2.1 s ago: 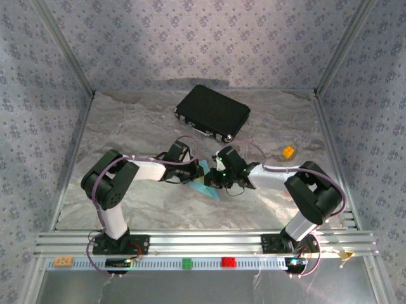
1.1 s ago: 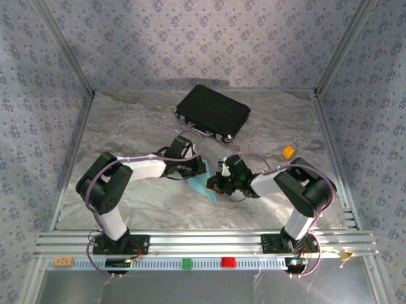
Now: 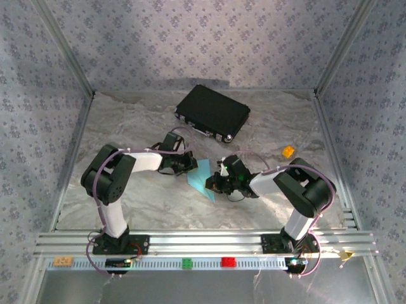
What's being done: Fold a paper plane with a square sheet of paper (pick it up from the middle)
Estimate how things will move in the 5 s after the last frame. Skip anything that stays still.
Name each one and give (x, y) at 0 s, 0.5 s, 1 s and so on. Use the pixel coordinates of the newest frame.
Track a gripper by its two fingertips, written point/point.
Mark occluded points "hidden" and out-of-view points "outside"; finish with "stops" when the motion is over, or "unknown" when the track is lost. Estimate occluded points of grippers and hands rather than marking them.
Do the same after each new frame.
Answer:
robot's left gripper: (197, 167)/(197, 167) (192, 161)/(192, 161) (189, 155)/(190, 155) (206, 173)/(206, 173) (200, 171)/(200, 171) (189, 162)/(189, 162) (194, 160)/(194, 159) (202, 173)/(202, 173) stops

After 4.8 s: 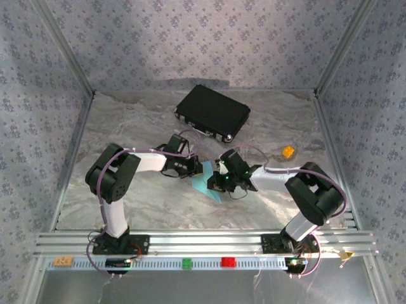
robot's left gripper: (203, 173)/(203, 173) (203, 173)/(203, 173) (203, 173)/(203, 173) (203, 173)/(203, 173) (203, 173)/(203, 173) (203, 173)/(203, 173) (203, 173)/(203, 173) (203, 173)/(203, 173) (203, 173)/(203, 173) (202, 172)/(202, 172) (199, 164)/(203, 162)
robot's right gripper: (208, 187)/(208, 187) (211, 192)/(211, 192) (214, 195)/(214, 195) (216, 201)/(216, 201) (223, 198)/(225, 199) (221, 198)/(227, 201) (218, 201)/(224, 204) (215, 198)/(220, 201) (212, 190)/(217, 193) (214, 190)/(216, 191) (219, 187)/(219, 187)

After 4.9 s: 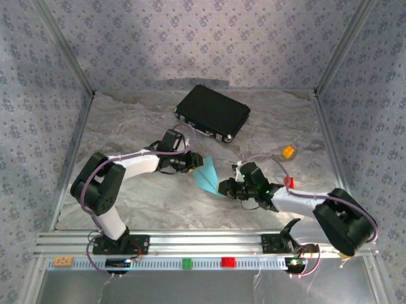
light blue folded paper: (206, 175) (222, 171) (237, 167) (241, 167) (243, 166) (231, 172) (219, 183) (217, 187) (216, 188) (214, 188) (211, 189)
robot's left gripper: (199, 167)/(204, 165) (184, 158)/(190, 156) (178, 159)/(185, 157) (177, 161)/(183, 159) (166, 170)/(174, 168) (158, 166)/(165, 163) (152, 169)/(159, 165) (160, 174)/(165, 170) (170, 176)/(174, 173) (173, 175)/(176, 173) (180, 176)/(182, 175)
robot's right gripper: (217, 189)/(218, 189) (231, 181)/(232, 181) (244, 183)/(244, 183) (246, 183)/(246, 183) (249, 188)/(250, 188) (241, 190)/(242, 190) (219, 203)/(222, 201) (214, 194)/(220, 193) (216, 194)/(217, 194) (212, 198)/(213, 198) (202, 197)/(203, 197)

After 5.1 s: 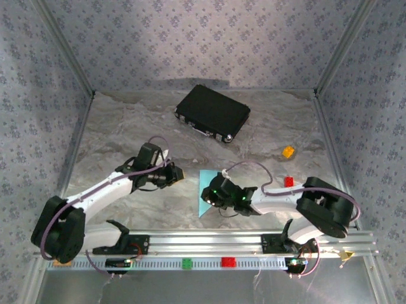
robot's left gripper: (183, 178)/(184, 177) (201, 178)/(201, 178) (206, 181)/(206, 181) (201, 182)/(201, 182) (202, 182)/(202, 182) (202, 182)/(202, 182) (202, 182)/(202, 182) (202, 182)/(202, 182) (204, 180)/(205, 179) (203, 189)/(203, 189) (203, 190)/(203, 190)
robot's right gripper: (203, 194)/(205, 195) (220, 188)/(222, 189) (225, 188)/(228, 191) (221, 191)/(226, 194) (218, 193)/(223, 196) (215, 187)/(219, 190) (213, 185)/(217, 188) (215, 186)/(216, 187) (219, 189)/(219, 189) (218, 189)/(219, 189) (216, 183)/(219, 186)

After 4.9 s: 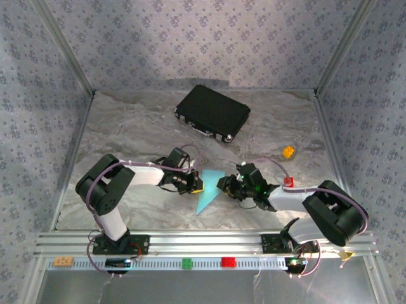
robot's left gripper: (203, 190)/(203, 190) (203, 190)/(203, 190) (203, 190)/(203, 190) (202, 188)/(204, 187) (200, 189)/(207, 191) (203, 196)/(211, 202) (200, 194)/(207, 200) (201, 194)/(205, 198) (201, 195)/(203, 197) stops
robot's right gripper: (217, 185)/(220, 187) (217, 183)/(220, 186) (215, 183)/(217, 185) (217, 182)/(217, 183) (216, 180)/(217, 180) (217, 179)/(217, 180) (217, 178)/(217, 178) (217, 177)/(217, 177) (217, 177)/(217, 177) (218, 177)/(219, 178) (234, 177)/(238, 182)

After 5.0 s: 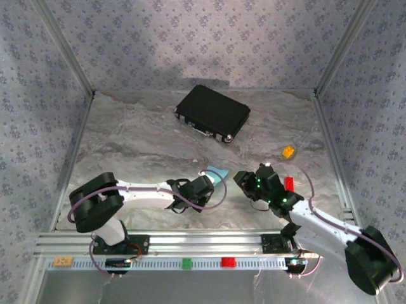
robot's right gripper: (234, 177)/(238, 182) (239, 182)/(243, 186) (226, 186)/(228, 187) (210, 183)/(211, 183) stops

